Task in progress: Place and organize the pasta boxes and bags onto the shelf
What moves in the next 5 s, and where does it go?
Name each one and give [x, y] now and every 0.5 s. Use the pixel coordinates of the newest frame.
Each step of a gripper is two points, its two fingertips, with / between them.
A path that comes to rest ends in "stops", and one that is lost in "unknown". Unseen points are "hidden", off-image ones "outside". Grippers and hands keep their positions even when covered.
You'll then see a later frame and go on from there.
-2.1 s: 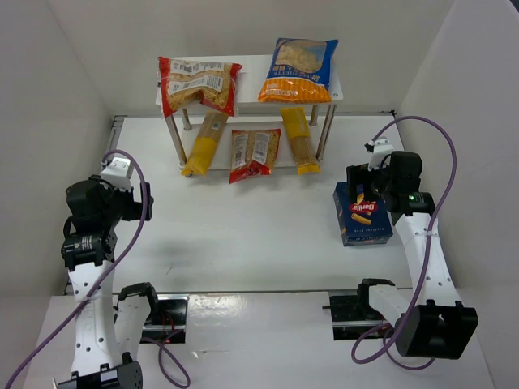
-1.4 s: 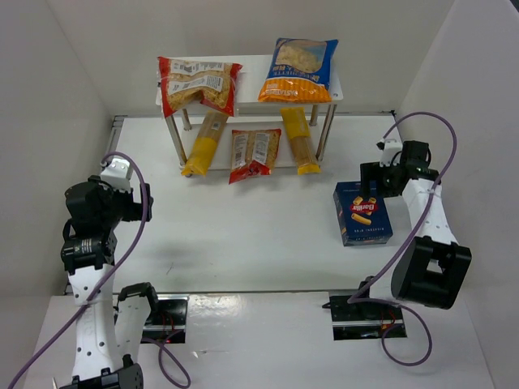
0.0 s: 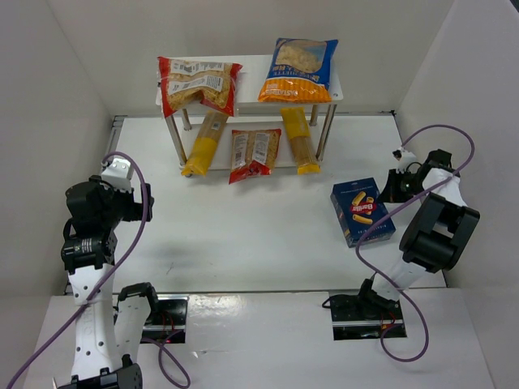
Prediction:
blue Barilla pasta box: [362, 212] [385, 200] [385, 200] [385, 200] [385, 200] [385, 200] [379, 203] [357, 209] [323, 208] [309, 196] [304, 183]
robot's right gripper: [379, 200]/[379, 200] [381, 180]/[381, 180] [344, 191]/[366, 179] [377, 193]/[405, 180] [380, 203]/[403, 190] [375, 211]/[396, 199] [377, 210]/[393, 200] [349, 215]/[364, 201] [319, 222]/[331, 206] [301, 207]/[316, 192] [293, 193]/[310, 179]

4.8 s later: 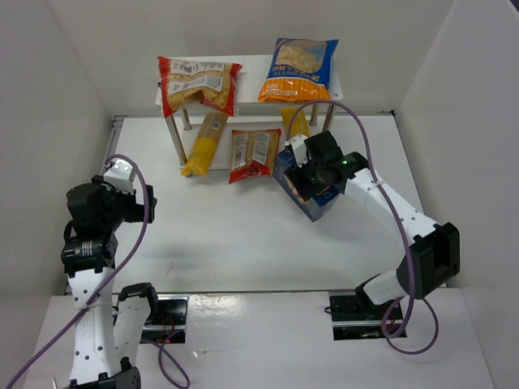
blue Barilla pasta box: [307, 185] [301, 181] [298, 169] [292, 162] [288, 161] [281, 161] [275, 161] [274, 161] [275, 161] [277, 158] [277, 151]
red and clear pasta bag: [254, 154] [254, 153] [254, 154] [253, 154] [251, 154] [246, 154] [241, 154] [239, 155] stops
robot's right gripper: [299, 194]/[316, 180] [293, 191]/[310, 176] [300, 180]/[318, 167] [290, 175]/[308, 161] [282, 170]/[300, 156] [274, 169]/[291, 156] [266, 169]/[284, 156] [260, 168]/[277, 154] [259, 170]/[276, 156] [273, 172]/[288, 157] [274, 167]/[288, 151]

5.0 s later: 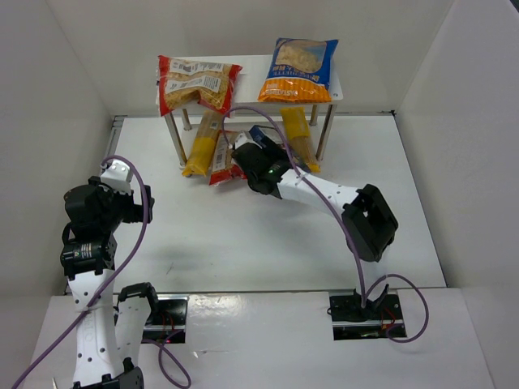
blue Barilla pasta box: [277, 152] [274, 146] [272, 140] [272, 140] [272, 140] [272, 140] [276, 139] [278, 141] stops
robot's right gripper: [274, 167]/[287, 151] [274, 163]/[284, 148] [267, 153]/[279, 139] [266, 153]/[280, 143] [266, 153]/[280, 144] [264, 149]/[281, 139] [265, 146]/[282, 135] [265, 139]/[282, 127] [262, 153]/[278, 140] [265, 171]/[283, 155] [284, 181]/[309, 164]

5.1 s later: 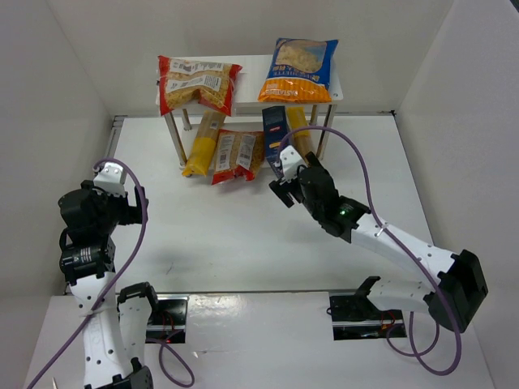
robot's right gripper: [284, 185]/[307, 166] [284, 180]/[304, 161] [278, 179]/[296, 161] [277, 174]/[290, 162] [277, 170]/[288, 161] [283, 166]/[293, 157] [286, 161]/[296, 154] [283, 162]/[294, 153] [295, 150]/[320, 131] [328, 181]/[355, 170] [335, 195]/[360, 185]

